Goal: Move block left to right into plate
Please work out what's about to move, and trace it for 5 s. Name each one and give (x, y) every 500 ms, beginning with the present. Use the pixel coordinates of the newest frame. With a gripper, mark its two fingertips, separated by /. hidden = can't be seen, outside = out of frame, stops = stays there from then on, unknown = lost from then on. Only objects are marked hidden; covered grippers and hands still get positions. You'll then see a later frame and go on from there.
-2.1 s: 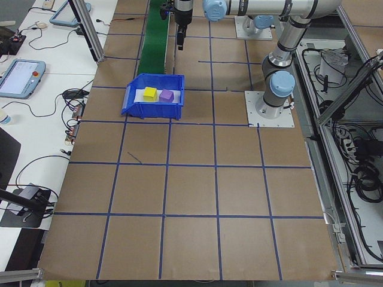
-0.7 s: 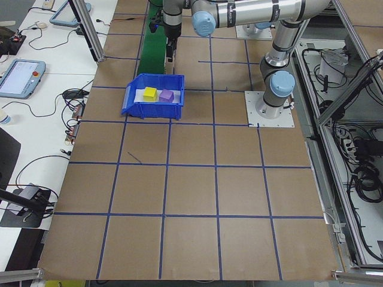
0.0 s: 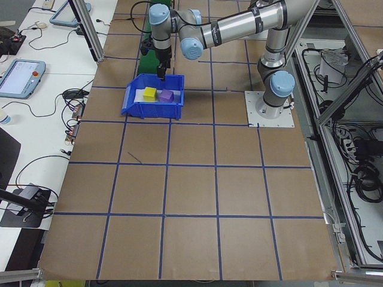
purple block: (166, 96) (166, 96) (166, 96) (166, 96) (165, 94) (161, 89) (157, 80) (153, 64) (150, 54) (149, 59) (149, 61)
robot's left gripper: (163, 80)/(168, 68) (165, 88)/(171, 77) (165, 95)/(172, 84) (165, 100)/(172, 89) (166, 100)/(169, 95) (162, 97)/(165, 94) (157, 72)/(160, 69) (154, 56)/(156, 53) (151, 53)/(152, 50) (151, 62)/(153, 51) (150, 62)/(152, 50)

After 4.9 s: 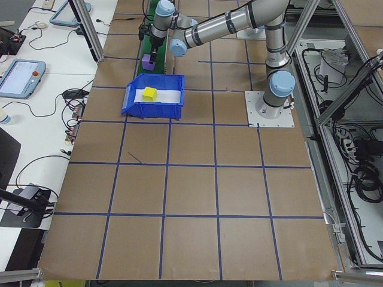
purple block: (148, 62) (149, 58) (149, 55) hidden hidden hidden hidden (152, 37) (153, 34) (153, 31) hidden
robot's left gripper: (151, 63)/(152, 52) (150, 57)/(154, 47) (150, 72)/(155, 62) (149, 88)/(157, 78) (149, 94)/(158, 85) (147, 96)/(158, 88) (147, 97)/(157, 88) (149, 97)/(156, 91) (150, 97)/(154, 94) (148, 90)/(153, 87) (148, 79)/(158, 71)
robot's right gripper: outside outside outside outside outside outside (169, 5)/outside (161, 4)/outside (157, 4)/(160, 1) (157, 3)/(159, 4) (157, 3)/(159, 4)

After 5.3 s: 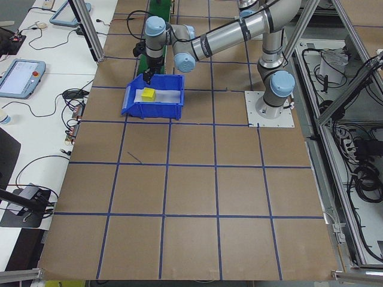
purple block: hidden (154, 23) (155, 21) (155, 18) (156, 16) (156, 13) (157, 11) hidden hidden hidden hidden
yellow block: (148, 95) (148, 95) (148, 95) (148, 95) (148, 95) (148, 96) (144, 87) (144, 55) (149, 52) (156, 58) (157, 56)
robot's left gripper: (149, 84)/(158, 74) (147, 90)/(156, 79) (146, 93)/(155, 83) (147, 98)/(155, 87) (148, 99)/(155, 88) (150, 98)/(153, 94) (147, 90)/(150, 86) (145, 58)/(148, 54) (154, 46)/(157, 41) (156, 56)/(162, 45) (154, 58)/(161, 47)
robot's right gripper: (158, 4)/(160, 5) (158, 4)/(160, 5) (159, 5)/(161, 6) (158, 5)/(161, 7) (158, 6)/(161, 8) (157, 7)/(160, 8) (154, 8)/(158, 9) (154, 11)/(157, 11) (158, 13)/(160, 12) (160, 3)/(162, 1) outside

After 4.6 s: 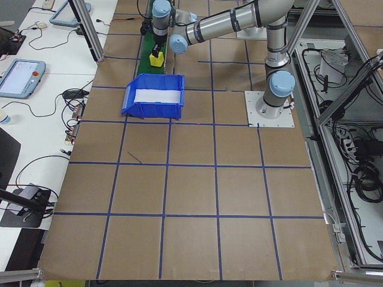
yellow block: (157, 59) (157, 56) (157, 52) (157, 48) (158, 45) (158, 42) (158, 38) (159, 35) (159, 32) (159, 29) (160, 26)
robot's left gripper: (156, 57)/(162, 45) (154, 58)/(160, 47) (166, 55)/(171, 44) (189, 51)/(191, 38) (191, 50)/(193, 37) (192, 51)/(193, 38) (192, 51)/(193, 38) stops
robot's right gripper: (161, 1)/outside outside outside outside outside outside outside outside outside (159, 5)/(161, 3) (161, 7)/(163, 5)

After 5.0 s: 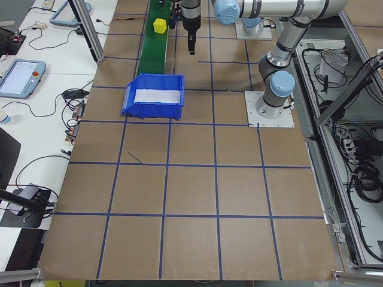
yellow block: (160, 26) (160, 23) (161, 20) (161, 17) (161, 14) (162, 12) (162, 9) (162, 7) (163, 5) (164, 4) hidden
robot's right gripper: (161, 7)/(163, 5) (161, 7)/(164, 4) (161, 6)/(164, 4) (161, 5)/(164, 3) (161, 6)/(165, 3) (161, 6)/(164, 3) (161, 6)/(164, 3) (160, 7)/(163, 5) (160, 10)/(163, 8) (165, 8)/(167, 6) outside

